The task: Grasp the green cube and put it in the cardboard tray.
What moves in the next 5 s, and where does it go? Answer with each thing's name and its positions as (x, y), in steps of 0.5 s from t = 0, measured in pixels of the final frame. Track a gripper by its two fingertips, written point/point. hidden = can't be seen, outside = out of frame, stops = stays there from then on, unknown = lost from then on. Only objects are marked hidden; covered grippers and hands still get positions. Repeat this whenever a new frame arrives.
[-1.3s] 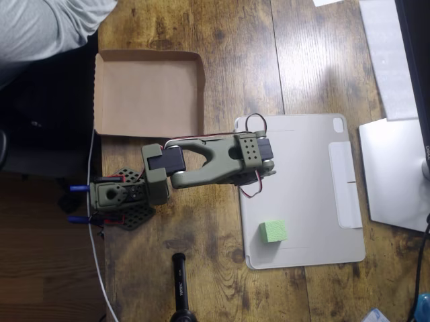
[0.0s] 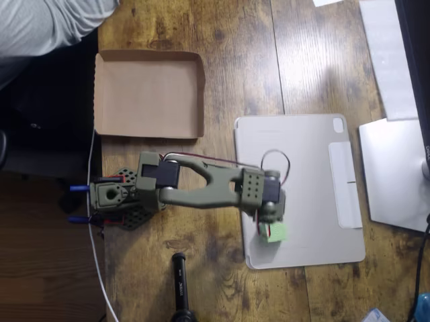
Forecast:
gripper: (242, 209)/(242, 209) (259, 225)/(260, 225) (259, 225)/(264, 226) (251, 218)/(262, 217) (254, 230)/(271, 228) (254, 231)/(274, 228) (250, 232)/(257, 230) (250, 232)/(257, 231) (251, 235)/(269, 230) (254, 233)/(260, 232) (237, 175)/(243, 172)

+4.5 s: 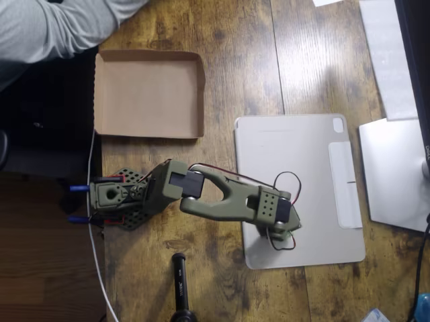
green cube: (277, 230) hidden (200, 106) (181, 101) (166, 97) stops
gripper: (254, 233)/(260, 232) (237, 175)/(243, 172) (188, 118)/(194, 113) (183, 123)/(193, 110) (187, 138)/(196, 129) (195, 184)/(195, 184) (196, 189)/(196, 189) stops

